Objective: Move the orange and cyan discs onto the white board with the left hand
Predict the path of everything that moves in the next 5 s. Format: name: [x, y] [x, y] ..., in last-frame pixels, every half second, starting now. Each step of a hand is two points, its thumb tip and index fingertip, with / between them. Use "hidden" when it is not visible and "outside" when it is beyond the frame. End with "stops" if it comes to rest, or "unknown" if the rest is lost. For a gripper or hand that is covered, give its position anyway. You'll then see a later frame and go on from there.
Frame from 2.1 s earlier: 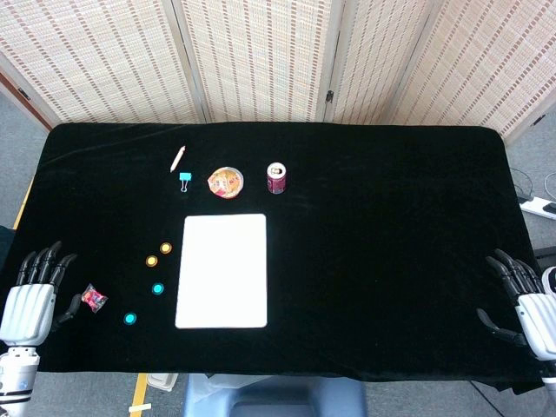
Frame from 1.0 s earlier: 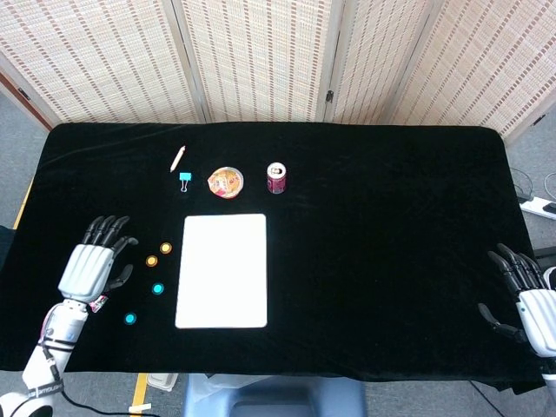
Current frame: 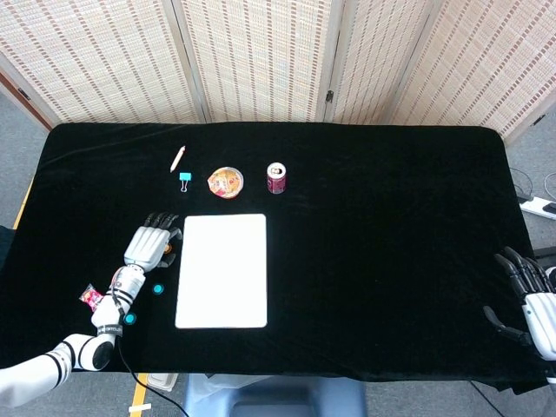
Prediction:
orange disc: [166, 248] [166, 248] [166, 248] [170, 247] [191, 247] [211, 249] stops
orange disc: hidden [151, 261] [151, 261] [151, 261] hidden [151, 261] hidden [151, 261] [151, 261] [156, 258] [178, 254]
left hand: [174, 255]/[181, 239] [168, 255]/[171, 242] [168, 255]/[170, 242] [171, 254]/[175, 241] [192, 254]/[197, 241] [198, 255]/[205, 240] [172, 259]/[178, 244] [156, 267]/[161, 253] [153, 268]/[156, 255] [157, 265]/[161, 252] [178, 261]/[183, 248]

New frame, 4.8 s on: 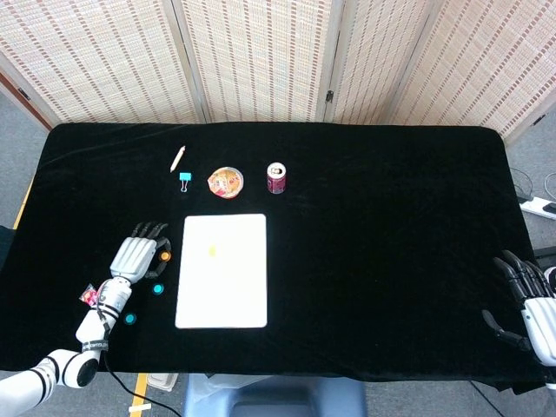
orange disc: [164, 256] [199, 251] stops
cyan disc: [157, 288] hidden hidden [157, 288] [157, 288] [157, 288] [157, 288] [157, 288] [157, 286] [185, 272] [199, 278]
left hand: [164, 263]/[169, 250] [198, 258]/[204, 246] [195, 256]/[202, 245] [191, 256]/[200, 233] [146, 269]/[151, 255] [149, 293]/[156, 280] [157, 295]/[164, 281] [157, 295]/[163, 282] [156, 293]/[162, 281] [183, 279]/[191, 267] [198, 284]/[206, 272]

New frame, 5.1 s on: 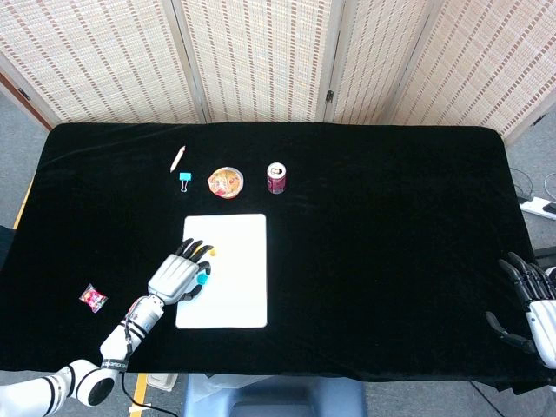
cyan disc: hidden hidden [129, 319] [129, 319] [129, 319] [129, 319] [129, 319] [130, 318] [134, 315] [173, 291] [202, 280]
left hand: [201, 285]/[208, 274] [202, 285]/[211, 268] [170, 280]/[179, 262] [135, 303]/[142, 288] [130, 319]/[137, 302] [129, 325]/[137, 308] [129, 326]/[136, 310] [129, 325]/[134, 312] [132, 321]/[138, 308] [171, 298]/[179, 285] [199, 287]/[208, 275]
right hand: [487, 313]/[499, 261] [487, 313]/[499, 261] [486, 311]/[497, 260] [478, 310]/[486, 258] stops

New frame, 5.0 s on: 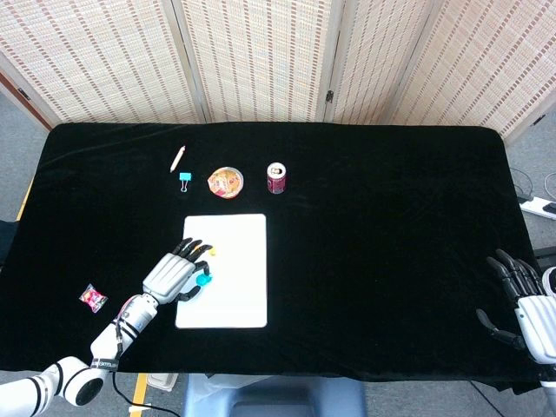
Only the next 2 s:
left hand: [199, 287]/[208, 275] [193, 284]/[200, 272] [193, 283]/[200, 271] [194, 281]/[202, 266] [160, 257]/[169, 234]
right hand: [478, 309]/[486, 258] [480, 310]/[490, 258] [480, 310]/[491, 258] [480, 310]/[491, 258] [486, 310]/[498, 258]

